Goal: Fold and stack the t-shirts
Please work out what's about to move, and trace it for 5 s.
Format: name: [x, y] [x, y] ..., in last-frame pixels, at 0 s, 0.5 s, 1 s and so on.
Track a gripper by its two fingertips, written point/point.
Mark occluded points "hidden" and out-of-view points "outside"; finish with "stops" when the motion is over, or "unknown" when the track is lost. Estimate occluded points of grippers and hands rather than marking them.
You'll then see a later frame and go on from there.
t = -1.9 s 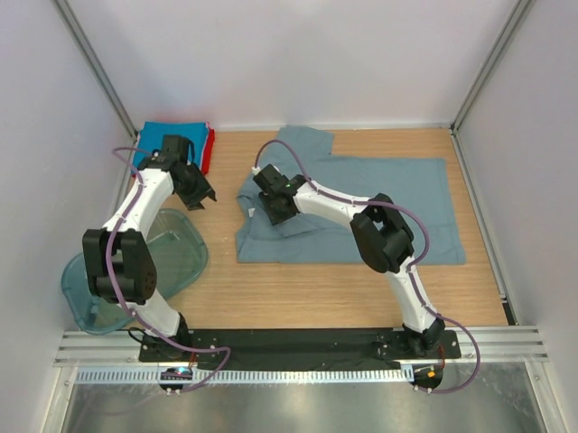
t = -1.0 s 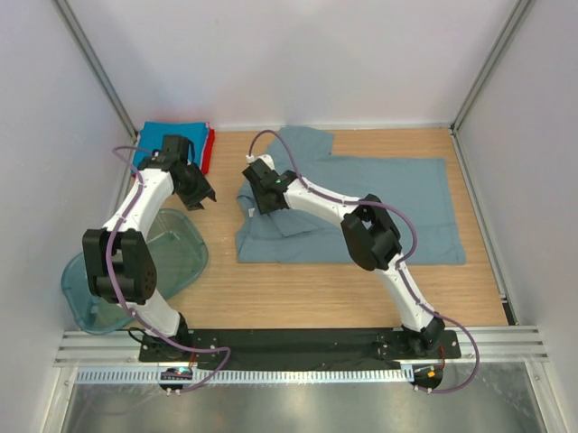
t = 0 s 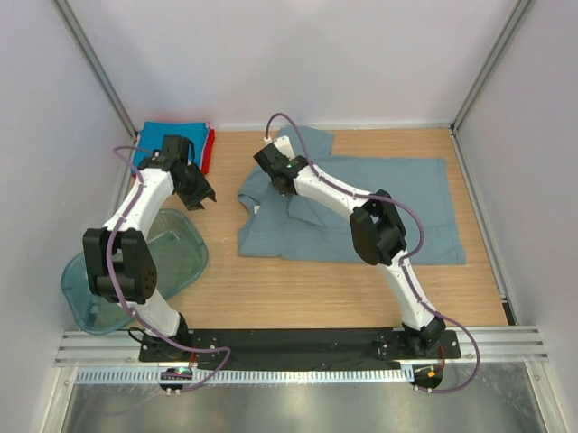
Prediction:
robot's left gripper: [205, 207]/[214, 200] [205, 208]/[214, 202] [208, 210]/[219, 205] [233, 216]/[244, 214] [238, 223]/[248, 218] [237, 220]/[247, 215] [234, 220]/[244, 216] [239, 225]/[250, 223] [239, 229]/[251, 228] [246, 235]/[258, 236] [248, 239]/[248, 239]
robot's right gripper: [296, 186]/[296, 186] [301, 182]/[301, 182] [310, 176]/[311, 176] [316, 186]/[325, 185] [301, 202]/[308, 199] [299, 204]/[306, 201] [308, 198]/[308, 198] [334, 185]/[334, 185] [334, 185]/[339, 184] [377, 207]/[386, 210] [398, 241]/[407, 244]

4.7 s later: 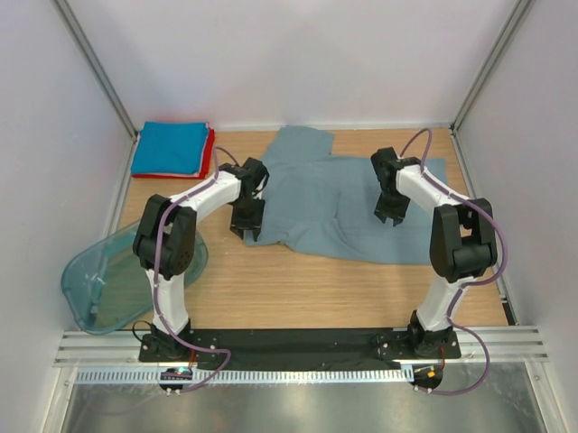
robot's left gripper: [245, 238]/[256, 239] [243, 239]/[243, 239] [232, 244]/[238, 245] [252, 222]/[260, 222] [249, 236]/[257, 236] [243, 235]/[254, 233] [249, 174]/[260, 168] [255, 137]/[264, 130] [257, 166]/[263, 162] [274, 217]/[274, 217] [256, 255]/[256, 255]
robot's right gripper: [386, 221]/[395, 224] [407, 245]/[416, 248] [413, 246]/[421, 250] [413, 243]/[422, 247] [435, 240]/[441, 245] [438, 242]/[444, 248] [439, 164]/[452, 178] [417, 148]/[429, 161] [405, 175]/[419, 184] [418, 225]/[427, 230] [414, 253]/[422, 257]

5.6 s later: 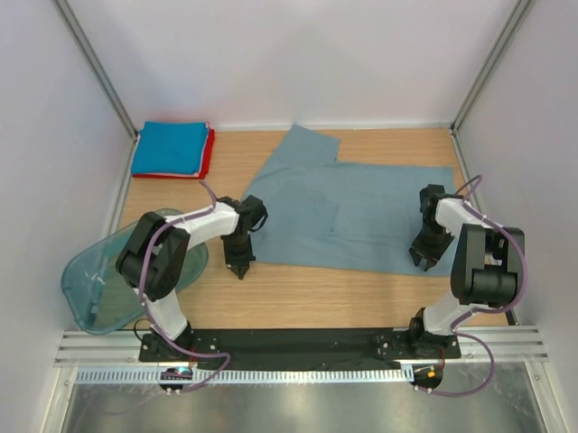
grey-blue t-shirt: [351, 210] [351, 210] [351, 210] [350, 214] [345, 223] stops
robot's left gripper: [241, 277]/[241, 277] [258, 242]/[258, 242] [246, 253]/[246, 253] [239, 266]/[239, 266] [235, 273]/[235, 273] [249, 155]/[259, 152] [262, 152]/[270, 147] [277, 144]/[283, 139] [289, 145]/[289, 145] [292, 125]/[292, 125] [295, 128]/[295, 128]
robot's right gripper: [419, 265]/[427, 270] [418, 251]/[427, 257] [423, 256]/[429, 261] [423, 259]/[429, 264] [421, 268]/[428, 274] [417, 202]/[428, 212] [408, 179]/[423, 190] [409, 171]/[425, 182] [404, 163]/[418, 175] [424, 172]/[437, 184] [444, 180]/[454, 189]

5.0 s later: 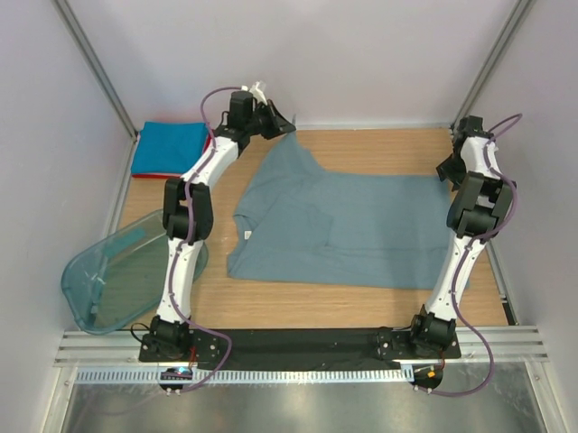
grey-blue t-shirt: [344, 224] [344, 224] [344, 224] [344, 224] [344, 224] [343, 234] [344, 241] [344, 244] stops
robot's left gripper: [295, 128]/[295, 128] [296, 128]/[296, 128] [300, 134]/[300, 134] [298, 136]/[298, 136] [278, 138]/[278, 138] [263, 166]/[263, 166] [257, 198]/[257, 198] [254, 215]/[254, 215] [252, 223]/[254, 223] [267, 207]/[272, 206] [278, 226]/[281, 226]
robot's right gripper: [444, 181]/[454, 190] [447, 173]/[456, 183] [445, 170]/[453, 180] [446, 177]/[446, 177] [452, 180]/[452, 180] [463, 197]/[463, 197] [462, 224]/[462, 224] [462, 235]/[462, 235] [462, 246]/[464, 248] [456, 228]/[462, 234] [430, 242]/[434, 246]

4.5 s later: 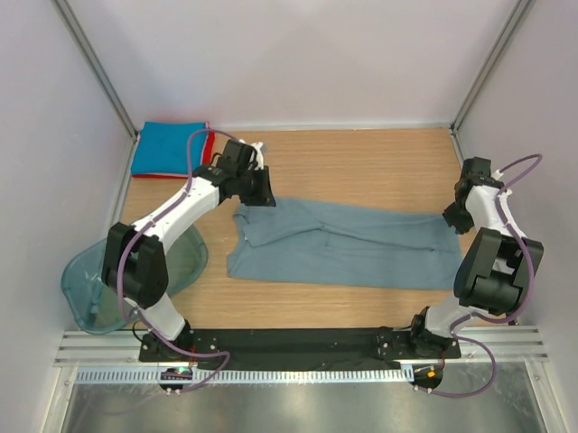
robot's left gripper: [271, 204]/[275, 204] [277, 227]/[281, 226] [270, 221]/[276, 221] [274, 197]/[281, 197] [282, 204]/[288, 204] [284, 208]/[288, 208] [287, 211]/[287, 211] [310, 246]/[310, 246] [295, 267]/[301, 269] [258, 254]/[266, 253] [254, 262]/[264, 260]
robot's right gripper: [452, 227]/[458, 233] [430, 242]/[435, 246] [414, 229]/[419, 233] [358, 202]/[365, 206] [361, 207]/[369, 212] [363, 208]/[371, 212] [366, 208]/[374, 212] [376, 235]/[384, 239] [364, 254]/[373, 259] [328, 250]/[338, 254] [318, 257]/[328, 260]

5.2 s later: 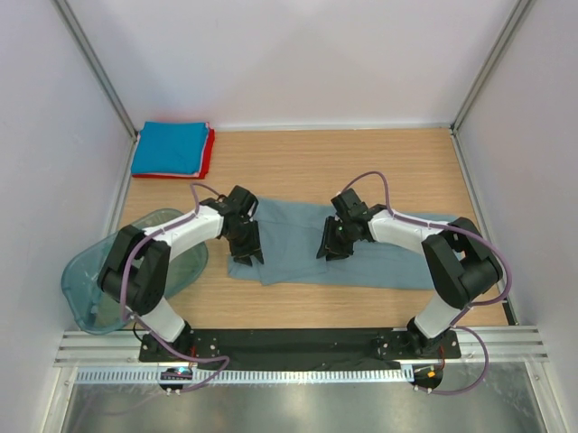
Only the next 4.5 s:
robot's left gripper: [253, 264]/[262, 261] [259, 263]/[263, 262] [263, 261]/[263, 261] [259, 260]/[259, 260] [259, 265]/[259, 265] [253, 269]/[262, 266] [259, 276]/[269, 272] [262, 274]/[271, 270] [261, 275]/[271, 271] [266, 275]/[271, 273]
robot's right gripper: [318, 256]/[325, 258] [319, 256]/[325, 258] [322, 257]/[322, 257] [323, 255]/[323, 255] [326, 260]/[326, 260] [323, 261]/[330, 263] [323, 267]/[331, 270] [322, 268]/[328, 270] stops

